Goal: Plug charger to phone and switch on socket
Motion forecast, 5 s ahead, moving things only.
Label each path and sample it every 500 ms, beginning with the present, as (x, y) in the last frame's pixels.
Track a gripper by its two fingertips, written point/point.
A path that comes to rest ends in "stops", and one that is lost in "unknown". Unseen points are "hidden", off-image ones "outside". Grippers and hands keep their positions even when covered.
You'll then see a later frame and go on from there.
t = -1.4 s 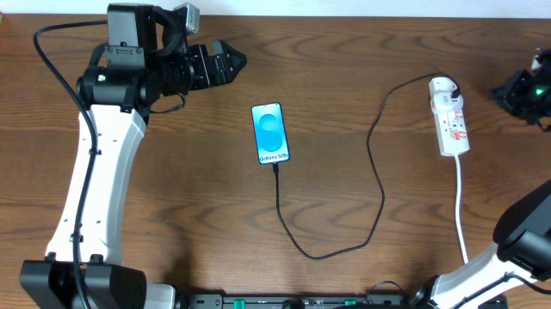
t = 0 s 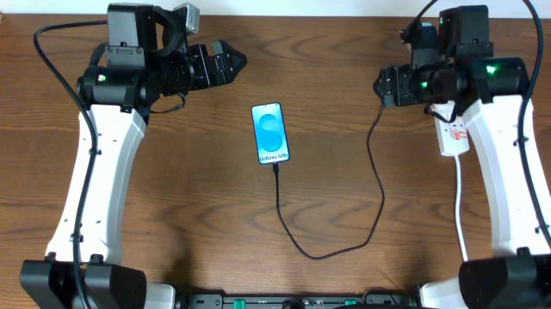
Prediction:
robot's right gripper: (381, 80)/(416, 76) (392, 75)/(439, 67) (406, 85)/(461, 75) (406, 94)/(460, 85) (409, 84)/(465, 75) (432, 103)/(490, 100) (431, 138)/(489, 137) (419, 165)/(473, 164) (411, 176)/(462, 174) stops

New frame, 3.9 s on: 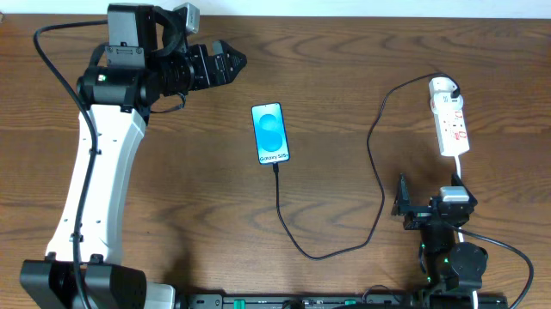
robot's left gripper: (215, 63)/(250, 57) (215, 63)/(250, 57) (215, 63)/(250, 57) (188, 63)/(230, 61) (148, 99)/(197, 110) (151, 153)/(198, 163) (151, 176)/(196, 183) (147, 175)/(193, 181) stops

